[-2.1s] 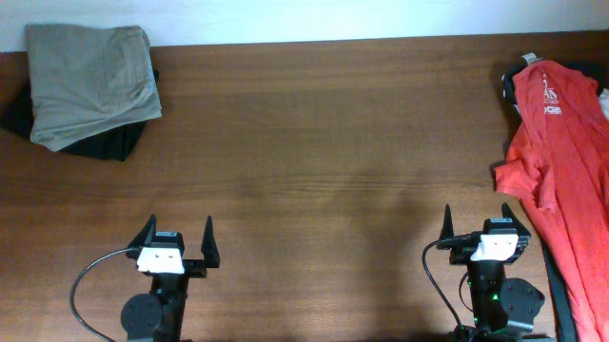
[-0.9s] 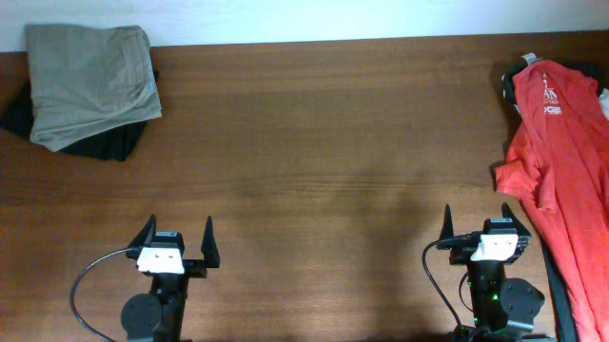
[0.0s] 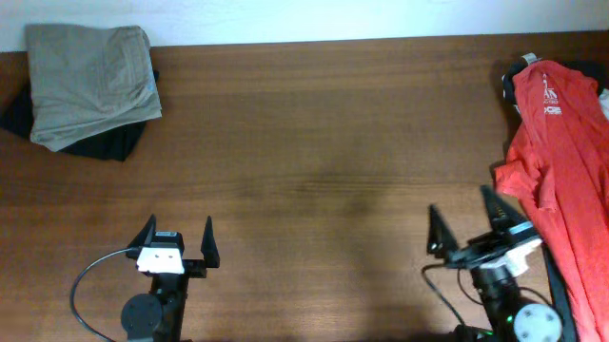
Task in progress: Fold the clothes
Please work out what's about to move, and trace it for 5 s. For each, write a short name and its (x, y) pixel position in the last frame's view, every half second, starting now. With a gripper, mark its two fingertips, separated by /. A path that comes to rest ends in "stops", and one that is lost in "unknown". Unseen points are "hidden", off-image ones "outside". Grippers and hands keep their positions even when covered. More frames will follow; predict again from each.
red printed T-shirt: (567, 181) (567, 181) (567, 181) (567, 181) (567, 181) (556, 185) (490, 202) (383, 205) stops
robot's right gripper: (432, 207)/(481, 187) (497, 107)/(551, 117) (543, 173)/(577, 186) (533, 195)/(563, 205) (542, 200)/(556, 205) (564, 171)/(564, 171) (297, 68)/(297, 68) (260, 109)/(302, 96) (464, 99)/(506, 118) (463, 130)/(497, 146) (478, 137)/(478, 138)

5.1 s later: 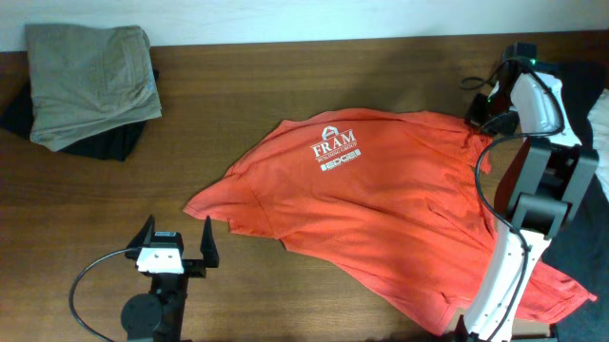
red printed T-shirt: (383, 205) (350, 190) (337, 183) (344, 173) stops
robot's left gripper: (154, 216)/(206, 217) (154, 216)/(206, 217) (154, 216)/(206, 217) (154, 216)/(206, 217) (154, 216)/(206, 217) (173, 203)/(227, 221) (186, 164)/(234, 186) (215, 174)/(265, 174) (203, 223)/(227, 209) (211, 237)/(233, 224) (206, 233)/(228, 220)
robot's right gripper: (474, 130)/(475, 130) (262, 53)/(262, 53) (338, 31)/(378, 41) (419, 60)/(453, 78) (410, 75)/(453, 84) (424, 73)/(467, 84) stops

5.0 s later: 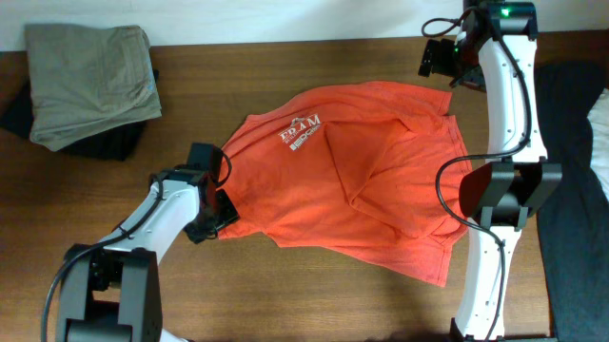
red printed T-shirt: (343, 176) (343, 176) (343, 176) (343, 176) (343, 176) (343, 176) (343, 176) (343, 176) (339, 177) (331, 179) (323, 157)
robot's left gripper: (206, 233)/(228, 220) (214, 235)/(230, 227) (224, 230)/(224, 230) (225, 223)/(225, 223) (224, 223)/(224, 223) (225, 223)/(225, 223) (225, 223)/(225, 223) (225, 223)/(225, 223) (211, 217)/(211, 217) (9, 212)/(9, 212) (156, 17)/(156, 17)
robot's right gripper: (424, 73)/(467, 84) (424, 73)/(467, 84) (417, 77)/(458, 91) (459, 96)/(516, 115) (432, 233)/(481, 255) (419, 260)/(451, 284) (425, 269)/(452, 295) (426, 274)/(442, 290) (451, 229)/(451, 230) (592, 141)/(593, 141) (493, 5)/(493, 5)

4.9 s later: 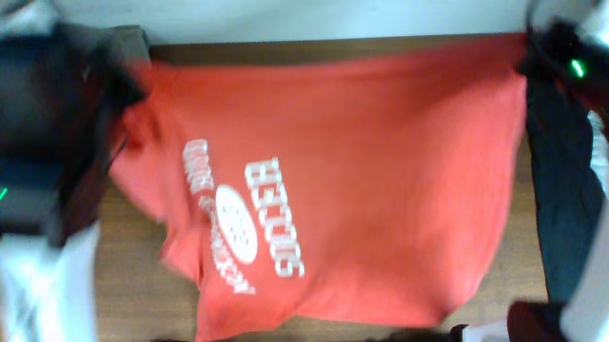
red printed T-shirt: (325, 181) (320, 140) (317, 116) (325, 135) (322, 168) (320, 174) (317, 175) stops
robot's left gripper: (109, 50)/(109, 50) outside (181, 141)/(181, 141) (194, 209)/(194, 209) (182, 261)/(224, 249) (209, 164)/(209, 164) (210, 181)/(210, 181) (172, 206)/(172, 206) (130, 181)/(148, 169) (131, 187)/(171, 159) (131, 187)/(171, 159)
robot's right gripper: (524, 32)/(524, 32) (559, 6)/(560, 6) (478, 138)/(478, 138) (494, 174)/(494, 174) (488, 197)/(536, 222) (452, 144)/(491, 163) (415, 151)/(454, 168) (411, 166)/(447, 182) (417, 159)/(455, 177) (419, 149)/(456, 167) (417, 148)/(454, 167)

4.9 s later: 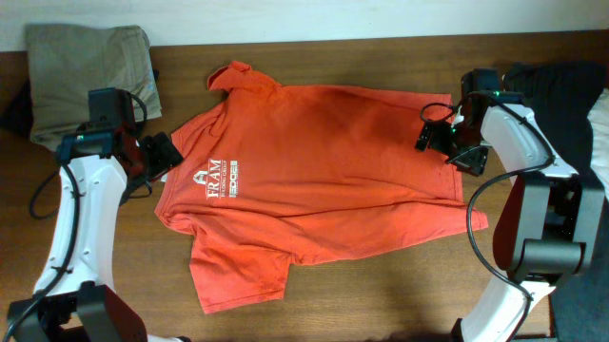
robot's left gripper: (131, 187)/(171, 159) (133, 209)/(171, 173) (119, 280)/(161, 241) (184, 301)/(216, 273) (188, 306)/(211, 285) (194, 308)/(209, 295) (208, 301)/(208, 301) (209, 299)/(209, 299) (209, 299)/(209, 299) (209, 299)/(209, 299) (203, 290)/(203, 290)
robot's right gripper: (419, 149)/(456, 167) (419, 156)/(436, 167) (422, 203)/(466, 225) (438, 194)/(479, 220) (442, 189)/(484, 215) (483, 196)/(518, 232) (478, 197)/(513, 233) (470, 209)/(502, 242) (455, 218)/(476, 240) (468, 229)/(468, 230) (475, 234)/(475, 234)

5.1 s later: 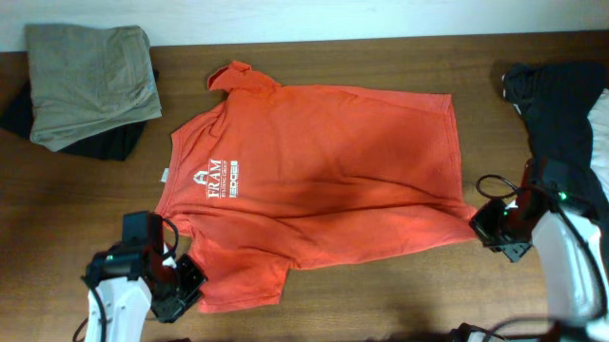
red printed T-shirt: (314, 180) (316, 178) (317, 160) (317, 158) stops
robot's left gripper: (202, 294)/(202, 294) (158, 253)/(158, 253) (157, 189)/(157, 189) (179, 167)/(179, 167) (178, 152)/(178, 152) (166, 166)/(199, 139) (198, 87)/(240, 74) (219, 75)/(253, 67) (224, 78)/(237, 77) (208, 78)/(227, 76) (217, 86)/(231, 85)
robot's right gripper: (479, 235)/(479, 236) (495, 246)/(495, 246) (453, 202)/(453, 202) (445, 170)/(445, 170) (463, 162)/(463, 162) (447, 162)/(480, 190) (406, 80)/(441, 99) (374, 98)/(404, 114) stops

